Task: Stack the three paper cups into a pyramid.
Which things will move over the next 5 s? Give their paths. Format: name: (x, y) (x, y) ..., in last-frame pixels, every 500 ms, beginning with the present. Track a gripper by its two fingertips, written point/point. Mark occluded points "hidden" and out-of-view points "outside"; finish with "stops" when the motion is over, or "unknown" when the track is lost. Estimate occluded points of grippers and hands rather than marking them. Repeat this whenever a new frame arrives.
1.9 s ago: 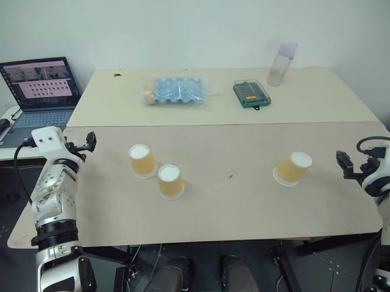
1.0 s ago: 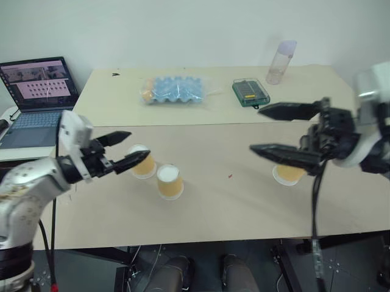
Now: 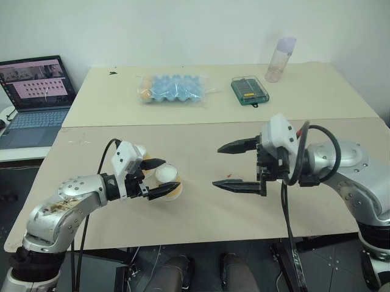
yellow paper cup: (169, 182) (169, 182) (169, 182) (167, 175) (211, 155) (230, 169) (229, 174) stops
yellow paper cup: (142, 161) (142, 161) (142, 161) (142, 161) (155, 155) (168, 153) (168, 153) (169, 154) (171, 154) stops
left gripper: (166, 161)/(181, 183) (166, 160)/(180, 182) (166, 165)/(179, 184) (167, 164)/(179, 176) (211, 145)/(220, 160) (230, 158)/(238, 176) (229, 152)/(237, 175) (213, 129)/(225, 154) (181, 134)/(200, 146) (156, 139)/(181, 142) (161, 143)/(183, 149)
right gripper: (212, 183)/(217, 151) (212, 182)/(218, 151) (212, 178)/(218, 146) (214, 176)/(221, 145) (239, 159)/(251, 131) (249, 157)/(263, 127) (250, 153)/(265, 123) (248, 152)/(262, 123) (247, 152)/(259, 123) stops

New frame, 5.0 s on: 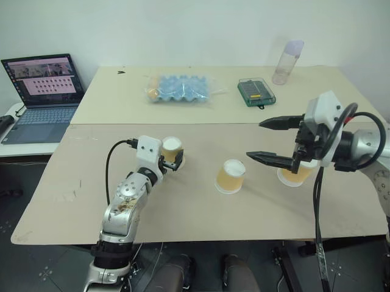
yellow paper cup: (173, 153) (172, 152) (173, 150) (189, 163) (202, 174) (203, 174) (203, 175) (203, 175) (200, 176) stops
yellow paper cup: (297, 170) (297, 170) (297, 170) (296, 169) (295, 169) (295, 169) (295, 169) (293, 168) (290, 167) (290, 164) (288, 162)
left gripper: (161, 143)/(183, 149) (165, 138)/(183, 141) (170, 133)/(185, 139) (192, 146)/(201, 159) (207, 155)/(214, 172) (200, 152)/(206, 174) (192, 150)/(198, 175) (191, 146)/(196, 173) (191, 142)/(197, 169) (191, 140)/(197, 168) (192, 139)/(198, 166)
right gripper: (246, 153)/(258, 125) (246, 153)/(258, 124) (250, 152)/(265, 125) (257, 157)/(273, 133) (262, 158)/(279, 136) (263, 157)/(279, 135) (263, 156)/(280, 135) (275, 165)/(295, 148) (294, 179)/(319, 172) (292, 165)/(317, 162) (280, 154)/(305, 150)

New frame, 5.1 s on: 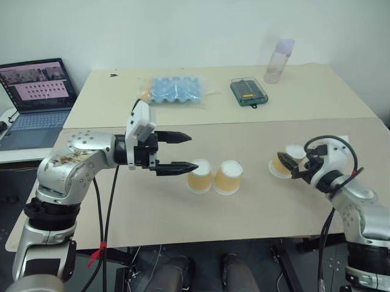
yellow paper cup: (287, 162) (289, 158) (266, 156) (243, 154) (224, 153) (222, 153) (220, 153) (216, 153) (214, 153) (216, 154) (218, 155)
left gripper: (192, 139)/(199, 166) (190, 138)/(198, 166) (188, 138)/(196, 166) (185, 139)/(193, 166) (183, 139)/(191, 165) (182, 139)/(191, 166) (182, 139)/(191, 166) (183, 139)/(191, 166) (181, 137)/(191, 163) (174, 130)/(187, 153) (153, 116)/(173, 133)
right gripper: (277, 153)/(303, 148) (282, 147)/(303, 144) (258, 147)/(275, 139) (234, 148)/(248, 134) (214, 150)/(225, 130) (213, 150)/(224, 130) (210, 150)/(221, 130) (206, 151)/(217, 130) (200, 155)/(211, 130) outside (329, 32)/(350, 31)

